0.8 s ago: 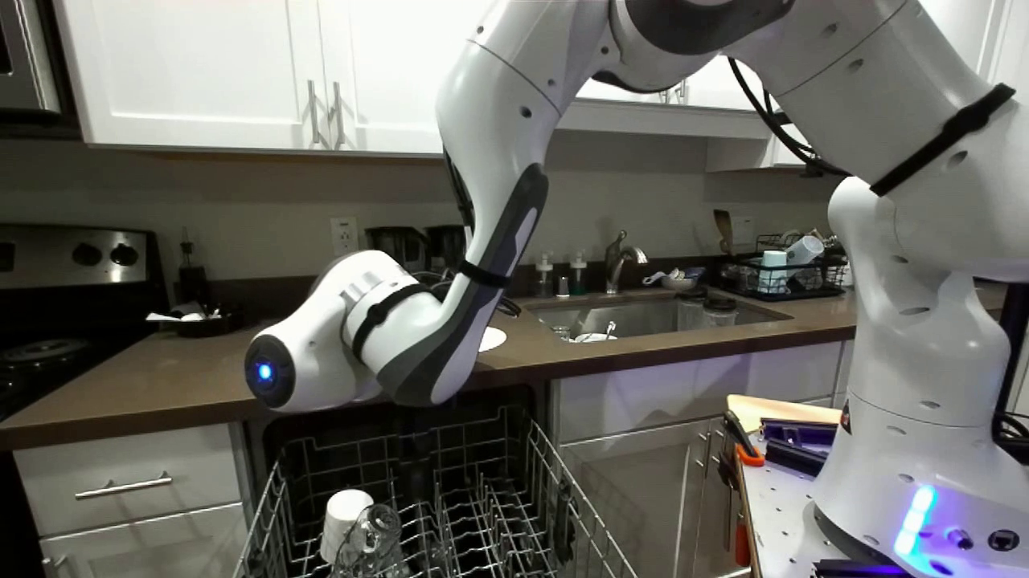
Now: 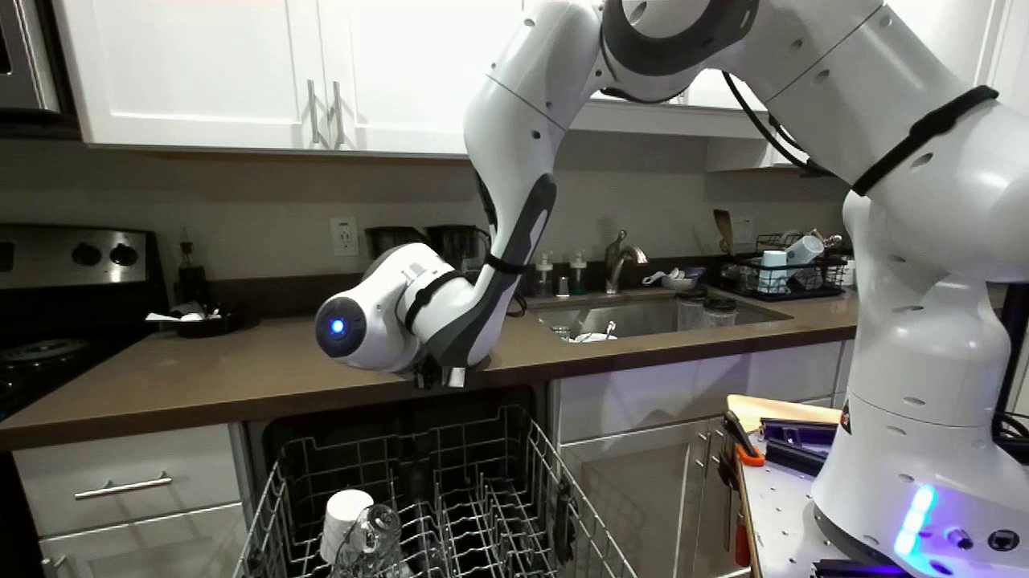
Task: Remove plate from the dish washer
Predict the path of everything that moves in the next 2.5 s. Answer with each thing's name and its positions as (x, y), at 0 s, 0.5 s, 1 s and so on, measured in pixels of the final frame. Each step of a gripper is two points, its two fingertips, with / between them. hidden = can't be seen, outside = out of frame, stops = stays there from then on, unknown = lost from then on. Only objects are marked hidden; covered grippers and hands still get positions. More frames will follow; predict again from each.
gripper: (442, 355)/(441, 358) (439, 353)/(439, 356) (431, 351)/(430, 359) (424, 354)/(423, 370) (421, 352)/(419, 373) (408, 361)/(404, 393)

